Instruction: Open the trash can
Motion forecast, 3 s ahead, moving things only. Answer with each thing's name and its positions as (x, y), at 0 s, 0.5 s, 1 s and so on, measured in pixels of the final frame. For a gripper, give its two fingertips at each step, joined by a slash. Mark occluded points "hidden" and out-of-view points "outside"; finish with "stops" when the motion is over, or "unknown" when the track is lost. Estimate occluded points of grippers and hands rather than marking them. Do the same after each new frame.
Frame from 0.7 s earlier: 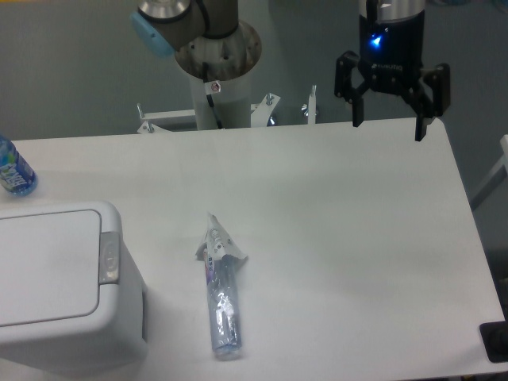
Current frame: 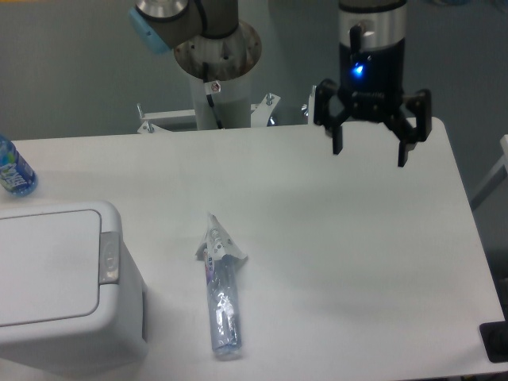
black two-finger gripper: (337, 154)/(402, 167) (261, 194)/(329, 204) (186, 235)/(256, 241) (147, 251)/(218, 258) (120, 260)/(190, 269) (113, 264)/(184, 273) (111, 266)/(183, 276)

